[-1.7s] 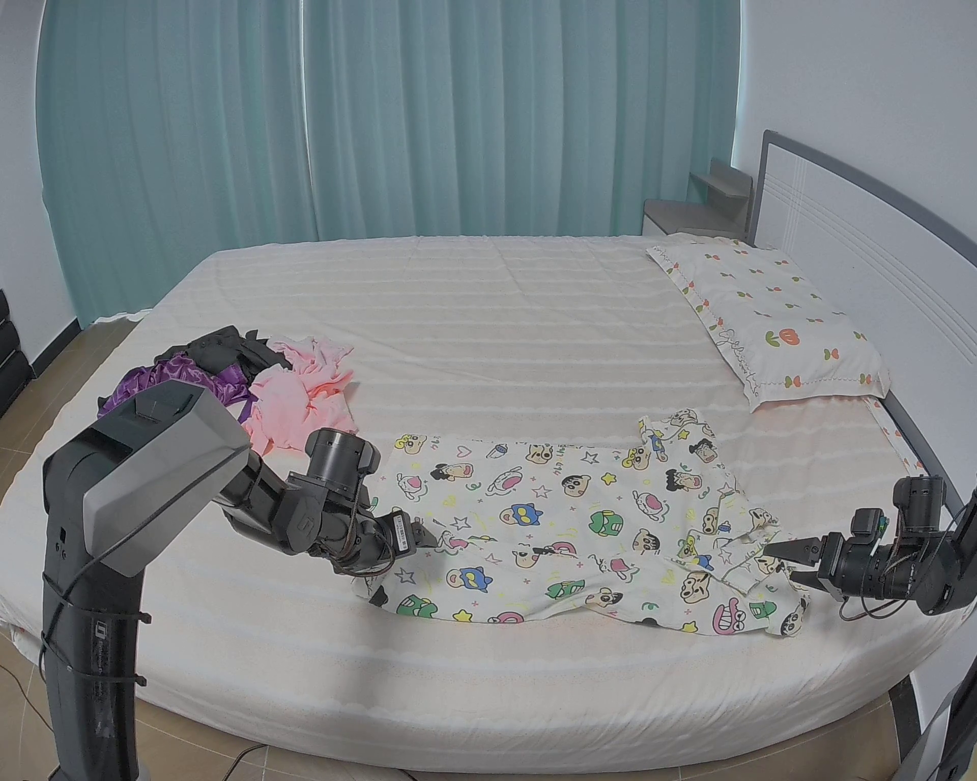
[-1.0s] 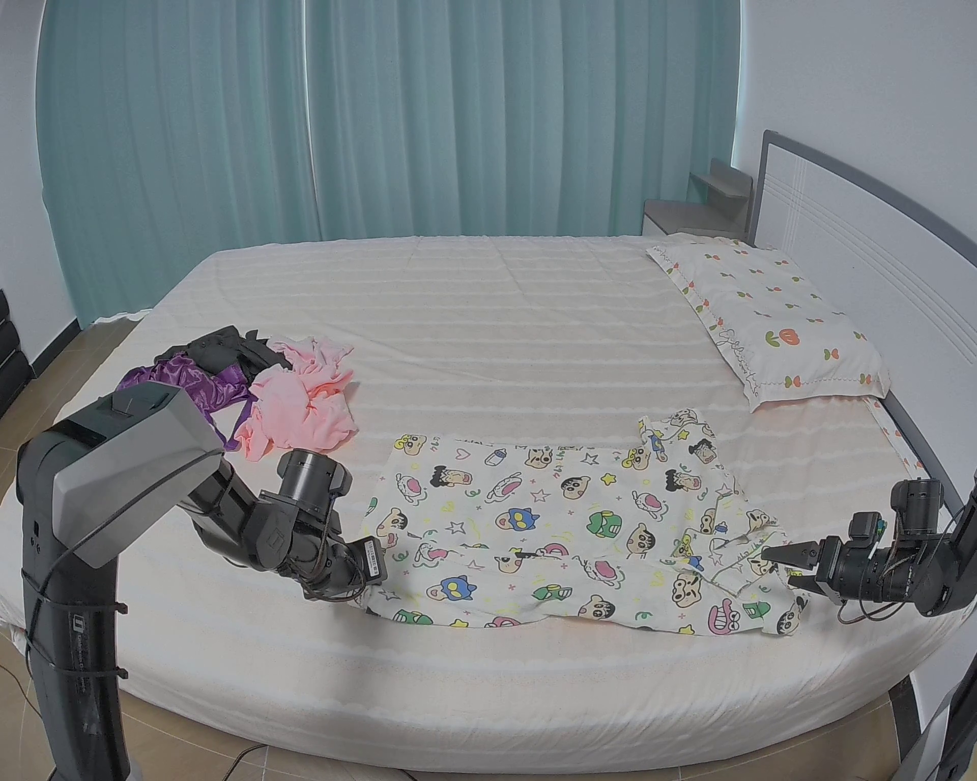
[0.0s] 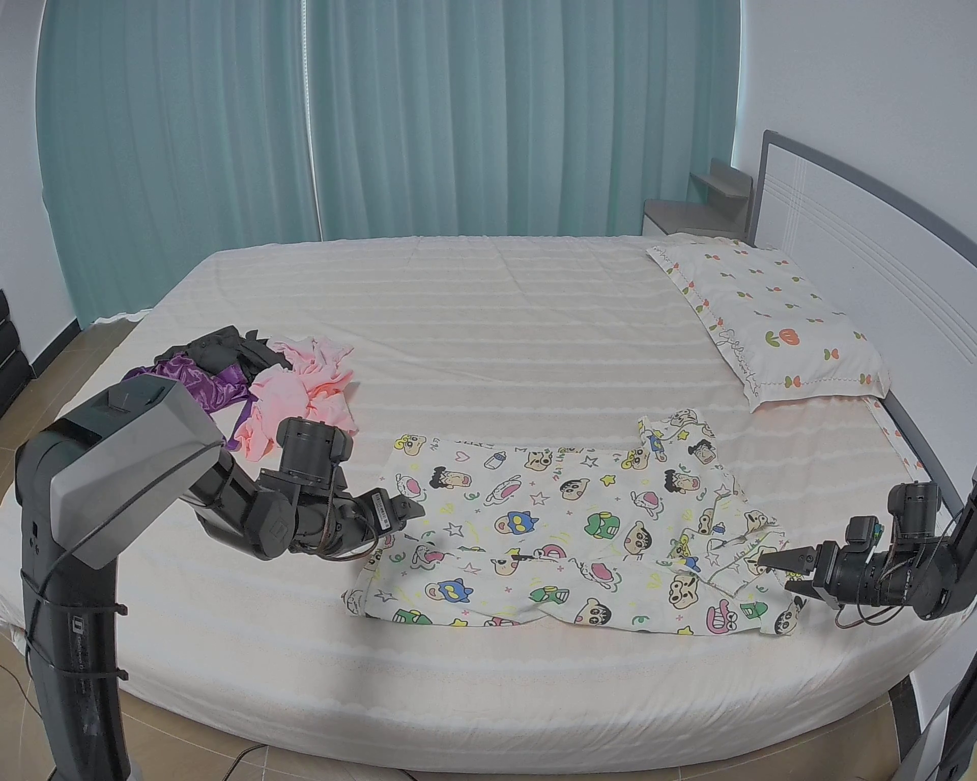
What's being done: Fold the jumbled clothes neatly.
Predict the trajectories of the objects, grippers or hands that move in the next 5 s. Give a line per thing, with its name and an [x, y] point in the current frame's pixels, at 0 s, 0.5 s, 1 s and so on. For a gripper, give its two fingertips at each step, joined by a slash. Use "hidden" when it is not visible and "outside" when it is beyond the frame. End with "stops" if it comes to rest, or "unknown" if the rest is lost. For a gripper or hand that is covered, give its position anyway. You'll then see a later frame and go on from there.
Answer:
robot's left gripper: [364, 540]/[423, 514] [400, 538]/[403, 537] [376, 543]/[419, 525] [396, 537]/[407, 533] [382, 551]/[385, 550] [371, 540]/[374, 539] [366, 547]/[422, 518] [401, 548]/[404, 547] [381, 550]/[384, 549] [357, 546]/[359, 544] [331, 556]/[333, 553]
robot's right gripper: [761, 560]/[787, 584] [759, 561]/[786, 585] [759, 562]/[786, 587] [760, 563]/[786, 586] [760, 563]/[786, 587] [760, 567]/[786, 591] [759, 570]/[786, 593] [758, 571]/[785, 594] [759, 571]/[786, 593] [753, 540]/[779, 574] [729, 535]/[765, 572]

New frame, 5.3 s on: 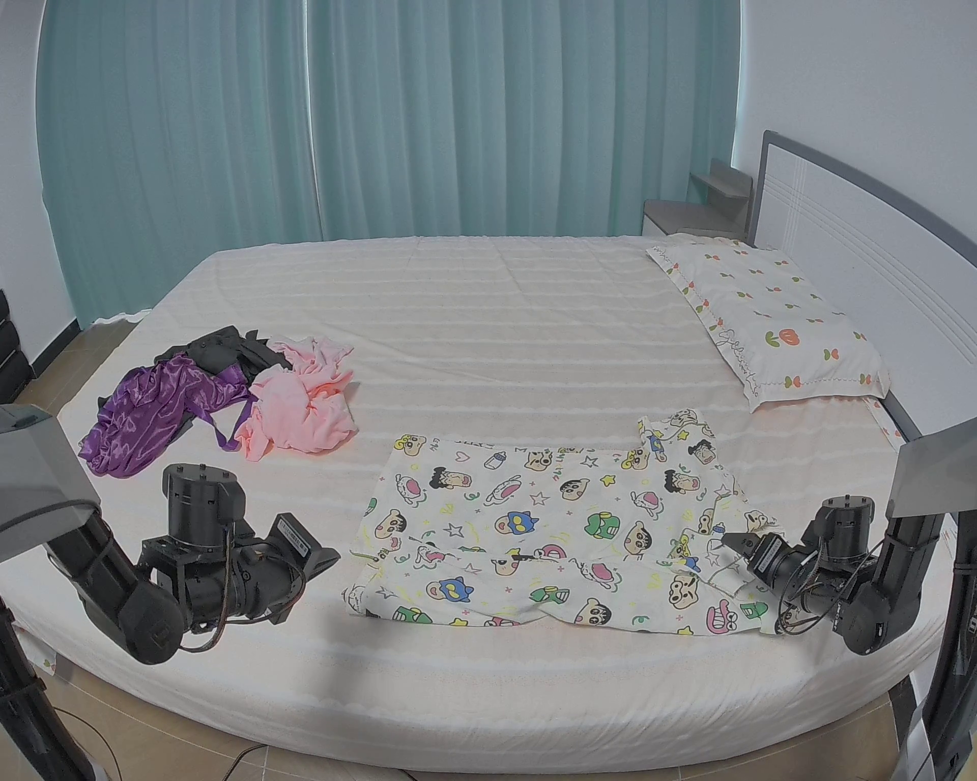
robot's left gripper: [336, 561]/[337, 559] [338, 585]/[340, 582] [338, 588]/[340, 585] [338, 591]/[340, 588] [342, 593]/[343, 590] [346, 597]/[347, 595] [350, 595]/[351, 593] [351, 599]/[353, 597] stops
robot's right gripper: [727, 538]/[765, 573] [718, 555]/[758, 587] [736, 557]/[741, 561] [747, 546]/[749, 548] [736, 538]/[738, 540] [729, 545]/[733, 546] [725, 580]/[728, 581] [703, 602]/[764, 616] [725, 578]/[784, 598] [757, 579]/[792, 579] [758, 588]/[788, 578]

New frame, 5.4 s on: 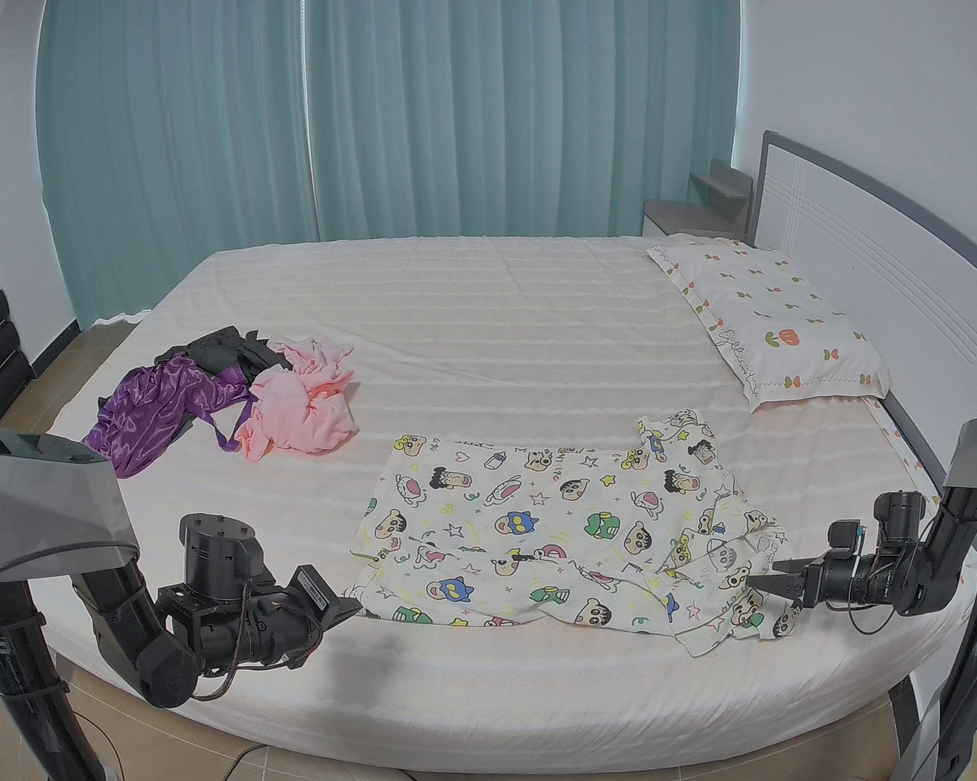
robot's right gripper: [745, 580]/[772, 566] [752, 585]/[754, 584] [758, 605]/[760, 604] [756, 590]/[788, 582] [728, 538]/[762, 543] [601, 522]/[652, 551] [586, 553]/[643, 578] [581, 566]/[640, 589] [580, 573]/[641, 595] [587, 535]/[649, 556] [588, 517]/[649, 540]

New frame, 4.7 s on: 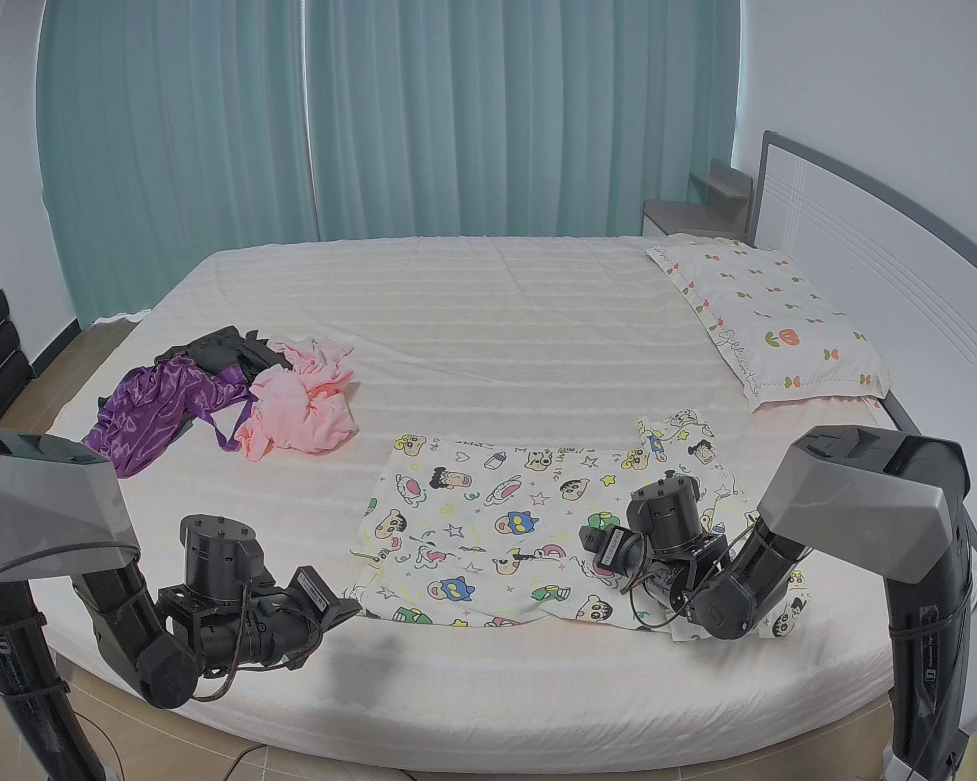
robot's left gripper: [356, 607]/[358, 605] [357, 607]/[358, 604] [362, 584]/[364, 582] [365, 579]/[373, 575] [349, 579]/[401, 560] [361, 583]/[413, 566] [373, 587]/[402, 580] [379, 590]/[381, 590] [358, 608]/[361, 608] [345, 608]/[371, 604] [352, 555]/[407, 534]
robot's right gripper: [587, 527]/[649, 548] [595, 517]/[657, 541] [701, 537]/[750, 568] [741, 563]/[779, 596] [749, 572]/[785, 603] [747, 579]/[783, 610] [746, 582]/[783, 612] [745, 583]/[782, 613] stops

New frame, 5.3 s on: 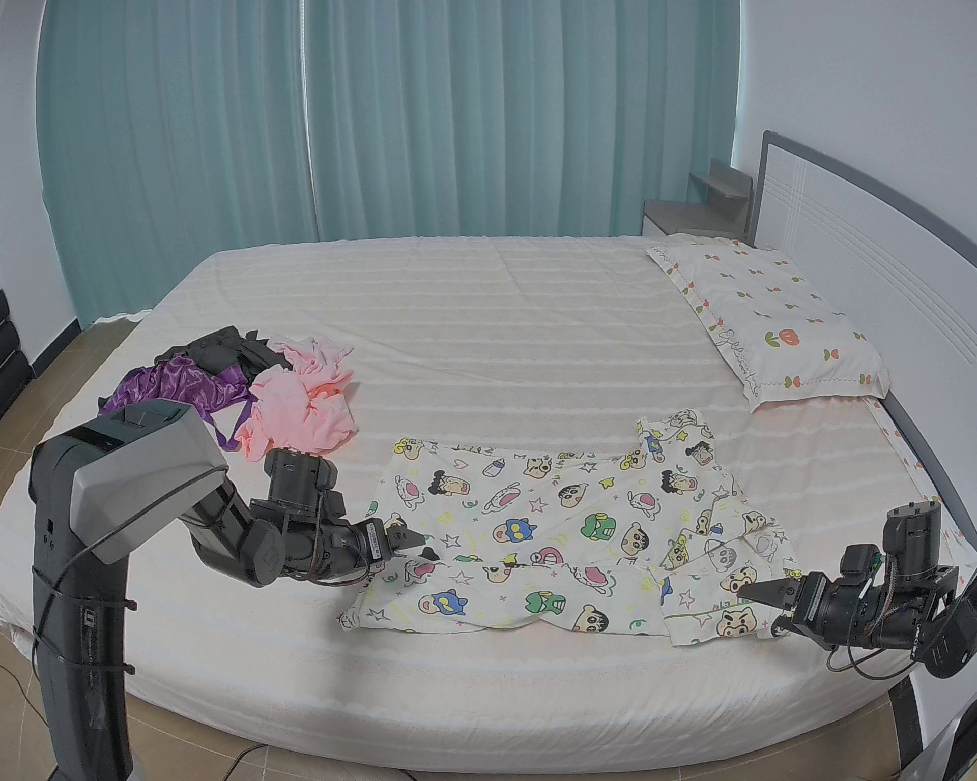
robot's left gripper: [366, 561]/[421, 542] [387, 557]/[390, 556] [369, 547]/[372, 546] [358, 538]/[361, 537] [354, 529]/[357, 528] [353, 538]/[355, 537] [343, 549]/[346, 547] [335, 559]/[338, 558] [350, 551]/[406, 532] [377, 569]/[434, 553] [374, 578]/[431, 562]
robot's right gripper: [741, 591]/[778, 620] [740, 592]/[778, 621] [746, 561]/[784, 591] [749, 534]/[792, 555] [724, 562]/[766, 570] [738, 571]/[743, 572] [757, 560]/[759, 560] [762, 560]/[764, 560] [757, 562]/[759, 563] stops

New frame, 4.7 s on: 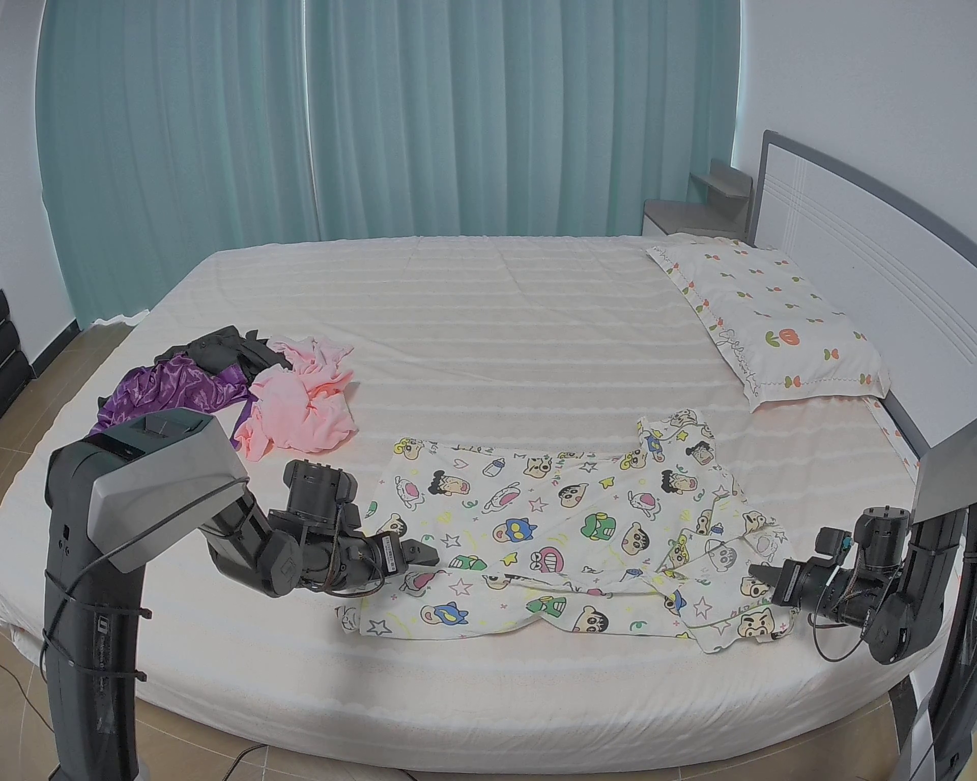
robot's left gripper: [376, 572]/[433, 556] [372, 579]/[429, 563] [388, 567]/[391, 567] [377, 559]/[379, 558] [362, 567]/[365, 566] [360, 615]/[363, 615] [342, 638]/[404, 631] [359, 644]/[419, 631] [382, 641]/[384, 640] [373, 653]/[376, 653] [363, 677]/[366, 677]
robot's right gripper: [752, 568]/[754, 568] [752, 569]/[754, 569] [751, 570]/[753, 570] [754, 571]/[756, 571] [763, 557]/[765, 557] [770, 566]/[772, 567] [767, 582]/[769, 582] [766, 585]/[768, 586] [766, 585]/[768, 586] [773, 583]/[775, 584] [780, 573]/[782, 573]

